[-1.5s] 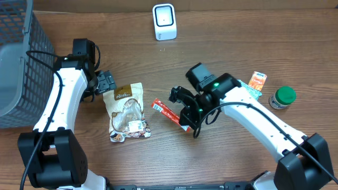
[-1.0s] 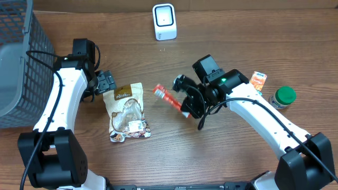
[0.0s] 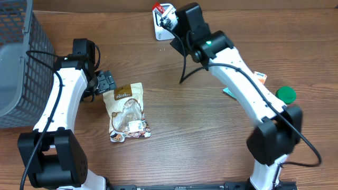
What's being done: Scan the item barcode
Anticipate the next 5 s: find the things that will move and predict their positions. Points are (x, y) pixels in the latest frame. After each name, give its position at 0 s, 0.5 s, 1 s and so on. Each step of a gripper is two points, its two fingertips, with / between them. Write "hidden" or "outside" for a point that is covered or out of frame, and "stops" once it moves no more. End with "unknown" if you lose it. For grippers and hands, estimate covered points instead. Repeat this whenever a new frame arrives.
red stick packet: (165, 14) (170, 13) (174, 13) (179, 18) (179, 22) (180, 23) (193, 22) (224, 68) (245, 96) (243, 106) (243, 106)
robot's right gripper: (182, 32)/(182, 32) (181, 26)/(181, 26) (185, 24)/(185, 24) (189, 28)/(189, 28) (186, 31)/(186, 31) (185, 30)/(185, 30) (203, 31)/(203, 31) (226, 85)/(226, 85) (241, 97)/(241, 97) (227, 96)/(240, 97) (169, 95)/(180, 95)

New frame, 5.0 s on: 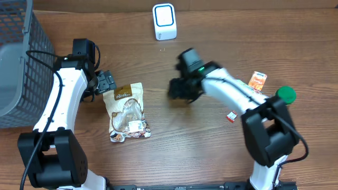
beige snack pouch with clear window: (127, 112) (127, 112) (127, 112) (127, 112) (142, 109) (161, 109) (161, 109) (161, 109) (160, 110) (156, 109) (155, 109)
robot's left gripper: (85, 97)/(110, 87) (85, 97)/(110, 87) (92, 96)/(113, 87) (105, 115)/(105, 115) (123, 114)/(123, 114) (149, 107)/(150, 107) (157, 102)/(163, 102) (163, 115)/(173, 117) (145, 124)/(156, 127) (116, 118)/(133, 120) (115, 107)/(137, 103)
robot's right gripper: (169, 95)/(180, 95) (147, 109)/(159, 106) (151, 108)/(162, 106) (161, 104)/(172, 103) (164, 104)/(175, 102) (186, 100)/(198, 101) (190, 97)/(206, 99) (192, 97)/(210, 99) (192, 99)/(211, 100) (192, 101)/(211, 102) (188, 101)/(206, 102)

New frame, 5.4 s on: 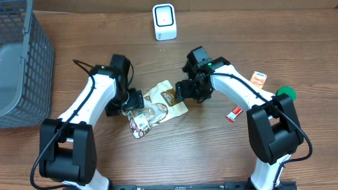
beige snack pouch with clear window: (155, 109) (155, 109) (155, 109) (150, 113) (143, 116) (140, 117) (139, 116) (139, 116) (142, 113) (144, 110) (144, 110)
robot's left gripper: (120, 113)/(141, 108) (123, 118)/(141, 114) (123, 118)/(141, 114) (123, 118)/(141, 113) (123, 118)/(141, 113) (122, 118)/(140, 113) (123, 117)/(139, 113) (123, 114)/(138, 110) (122, 110)/(137, 106) (121, 116)/(133, 113) (124, 116)/(134, 113)
robot's right gripper: (176, 99)/(193, 97) (159, 103)/(175, 94) (158, 107)/(175, 98) (156, 112)/(170, 109) (149, 115)/(157, 115) (149, 117)/(154, 117) (145, 115)/(152, 116) (149, 115)/(153, 116) (155, 113)/(159, 114) (159, 111)/(163, 113) (156, 110)/(163, 113)

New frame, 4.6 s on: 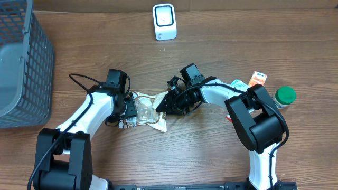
beige snack pouch with clear window: (145, 110) (144, 110) (143, 110) (143, 110) (145, 105) (149, 79) (151, 24) hidden (171, 2) (166, 6) (164, 12)
robot's left gripper: (122, 116)/(134, 113) (124, 116)/(134, 113) (122, 117)/(134, 114) (104, 106)/(117, 101) (85, 102)/(102, 94) (81, 97)/(104, 88) stops
robot's right gripper: (158, 111)/(163, 113) (154, 109)/(162, 112) (154, 110)/(157, 111) (155, 111)/(157, 111) (159, 104)/(162, 103) (166, 94)/(168, 93) (172, 24)/(175, 21) outside (175, 5)/(178, 3) (175, 15)/(177, 13) (169, 27)/(171, 25)

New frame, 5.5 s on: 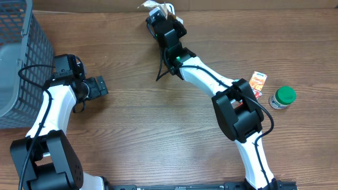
beige snack pouch with clear window: (162, 12) (178, 24) (185, 64) (189, 80) (194, 97) (195, 104) stops
robot's right gripper: (171, 19)/(173, 18) (187, 12)/(191, 10) (206, 78)/(209, 77) (205, 90)/(227, 86) (204, 90)/(228, 85) (204, 90)/(228, 85) (204, 89)/(228, 85) (204, 88)/(229, 83) (219, 78)/(249, 72) (244, 94)/(280, 85) (263, 122)/(301, 110)

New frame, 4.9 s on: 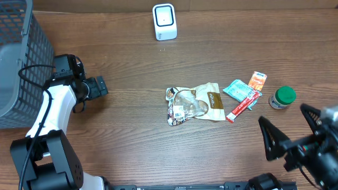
robot's left gripper: (81, 97)/(104, 88) (81, 97)/(104, 88) (81, 97)/(104, 88) (81, 97)/(104, 88) (81, 97)/(104, 88) (81, 97)/(104, 88) (81, 97)/(104, 88) (81, 97)/(104, 88) (81, 97)/(104, 88) (81, 97)/(104, 88) (83, 88)/(108, 81)
robot's right gripper: (262, 118)/(300, 105) (263, 145)/(299, 133) (270, 148)/(309, 138) (255, 110)/(294, 98) (231, 109)/(262, 98) (224, 113)/(251, 104) stops

